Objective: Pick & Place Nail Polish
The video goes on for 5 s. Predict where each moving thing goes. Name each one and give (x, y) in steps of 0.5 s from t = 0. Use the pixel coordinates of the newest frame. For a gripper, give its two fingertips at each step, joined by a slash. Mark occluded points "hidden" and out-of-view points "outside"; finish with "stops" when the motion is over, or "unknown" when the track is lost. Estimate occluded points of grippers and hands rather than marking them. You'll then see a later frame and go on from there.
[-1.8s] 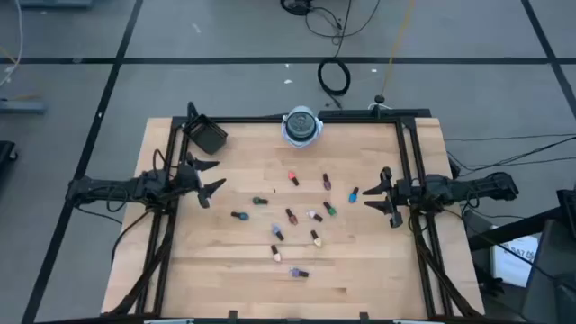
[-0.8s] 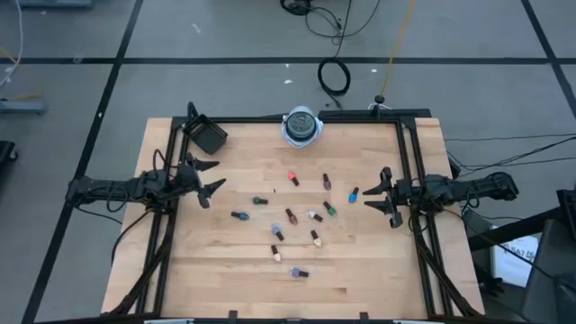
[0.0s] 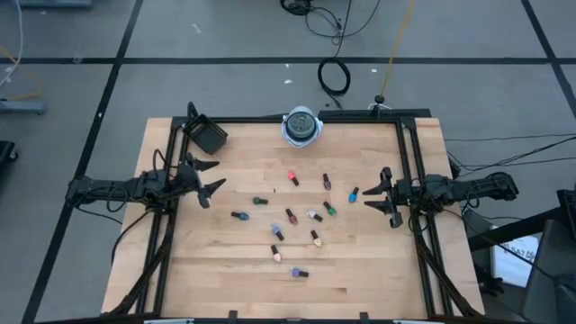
bright blue nail polish bottle: (354, 194) (354, 194) (354, 194) (354, 194) (354, 194) (352, 194) (348, 193) (347, 198) (345, 204) stops
robot's right gripper: (360, 206)/(359, 199) (363, 202)/(361, 196) (363, 200)/(362, 193) (353, 195)/(357, 184) (353, 205)/(355, 192) (354, 197)/(355, 184) (351, 197)/(351, 184) (352, 206)/(352, 193) (353, 210)/(353, 197) (351, 212)/(350, 200) (352, 211)/(352, 203)

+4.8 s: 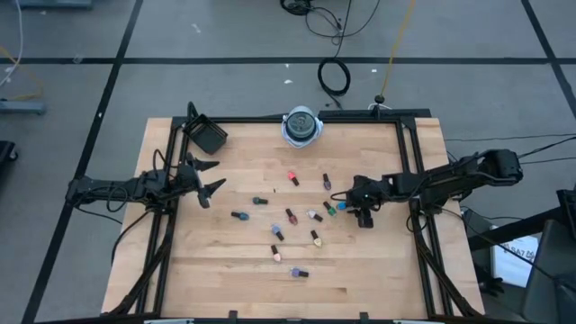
bright blue nail polish bottle: (345, 205) (345, 205) (347, 208) (360, 221) (373, 234) (378, 240) (352, 223) (331, 204) (327, 183) (313, 181) (309, 179)
robot's left gripper: (221, 163)/(227, 179) (221, 163)/(227, 179) (221, 163)/(227, 179) (221, 163)/(227, 179) (221, 163)/(227, 179) (221, 163)/(227, 179) (221, 163)/(227, 179) (220, 160)/(224, 175) (220, 162)/(223, 174) (238, 171)/(240, 180) (275, 173)/(279, 185)
robot's right gripper: (351, 211)/(350, 202) (352, 208)/(351, 204) (347, 206)/(347, 203) (330, 205)/(329, 202) (363, 230)/(360, 227) (375, 249)/(372, 247) (342, 228)/(340, 225) (331, 204)/(331, 200) (329, 181)/(330, 178) (310, 179)/(310, 176) (303, 176)/(303, 173)

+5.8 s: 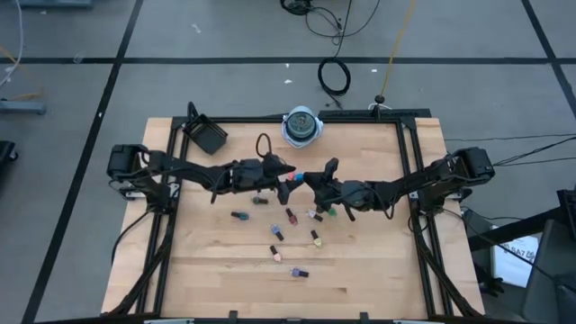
bright blue nail polish bottle: (301, 177) (301, 178) (301, 178) (301, 177) (295, 168) hidden hidden hidden hidden hidden hidden
robot's left gripper: (297, 168)/(304, 180) (301, 170)/(307, 182) (300, 170)/(306, 182) (302, 174)/(304, 177) (299, 168)/(300, 170) (251, 141)/(253, 143) (212, 134)/(215, 135) (204, 135)/(207, 136) (197, 134)/(203, 135) stops
robot's right gripper: (302, 177)/(303, 174) (302, 178)/(302, 175) (302, 177)/(302, 175) (302, 177)/(302, 174) (303, 175)/(307, 167) (308, 177)/(313, 164) (319, 171)/(324, 159) stops

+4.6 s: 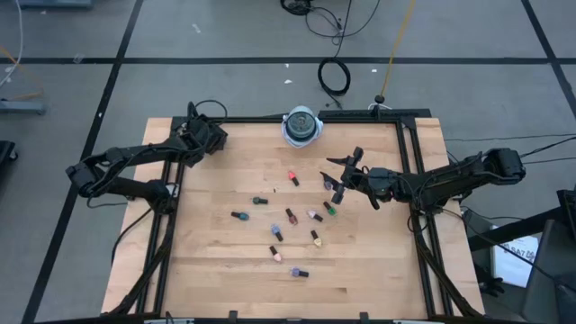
robot's left gripper: (195, 133)/(205, 134) (193, 133)/(205, 134) (192, 134)/(210, 135) (195, 134)/(211, 135) (202, 130)/(217, 132) (229, 128)/(240, 134) (240, 131)/(250, 140) stops
robot's right gripper: (319, 170)/(325, 159) (320, 171)/(325, 159) (320, 171)/(325, 159) (320, 171)/(325, 159) (320, 172)/(325, 160) (326, 182)/(332, 172) (321, 209)/(325, 200) (327, 214)/(330, 204) stops

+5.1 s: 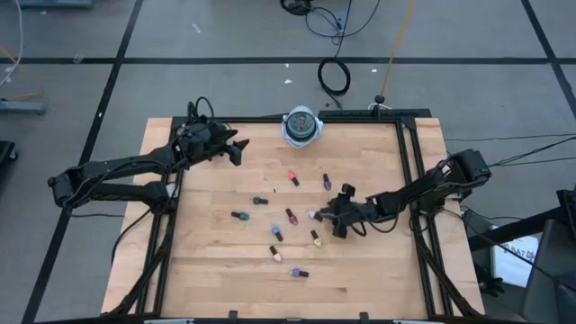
green nail polish bottle: hidden hidden hidden (322, 209) (313, 204) (311, 202) (326, 228) (364, 243) (335, 240) (312, 204) (307, 194)
robot's left gripper: (239, 130)/(249, 139) (239, 131)/(249, 139) (239, 131)/(249, 139) (239, 130)/(249, 139) (239, 131)/(250, 140) (239, 131)/(250, 140) (239, 131)/(250, 140) (239, 131)/(250, 140) (240, 130)/(250, 139) (252, 140)/(261, 149) (286, 159)/(286, 175)
robot's right gripper: (326, 217)/(328, 206) (328, 219)/(330, 208) (330, 217)/(331, 211) (324, 214)/(325, 208) (312, 207)/(313, 201) (311, 207)/(310, 200) (330, 233)/(325, 227) (367, 246)/(360, 239) (345, 247)/(339, 240) (309, 204)/(309, 197) (306, 181)/(308, 174)

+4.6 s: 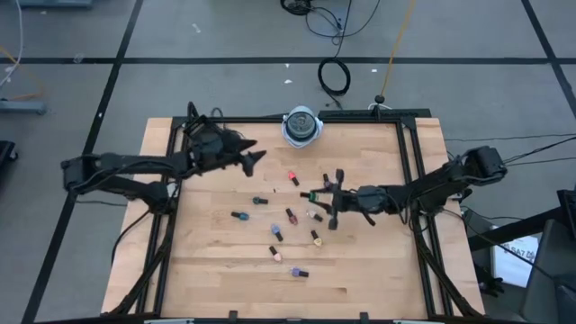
green nail polish bottle: (308, 195) (307, 194) (307, 192) (306, 190) (306, 189) (303, 179) hidden hidden hidden hidden hidden
robot's left gripper: (261, 142)/(269, 152) (287, 164)/(287, 181) (308, 183)/(305, 203) (310, 178)/(309, 197) (310, 185)/(309, 191) (309, 179)/(309, 182) (272, 144)/(274, 146) (218, 129)/(221, 130) (204, 130)/(206, 130) (202, 130)/(211, 130) (204, 131)/(219, 132)
robot's right gripper: (308, 198)/(309, 192) (306, 182)/(307, 175) (306, 192)/(306, 185) (306, 194)/(306, 187) (306, 194)/(306, 187) (305, 191)/(306, 180) (304, 194)/(307, 177) (304, 190)/(307, 174) (304, 190)/(307, 174) (304, 190)/(307, 174) (306, 193)/(309, 179)

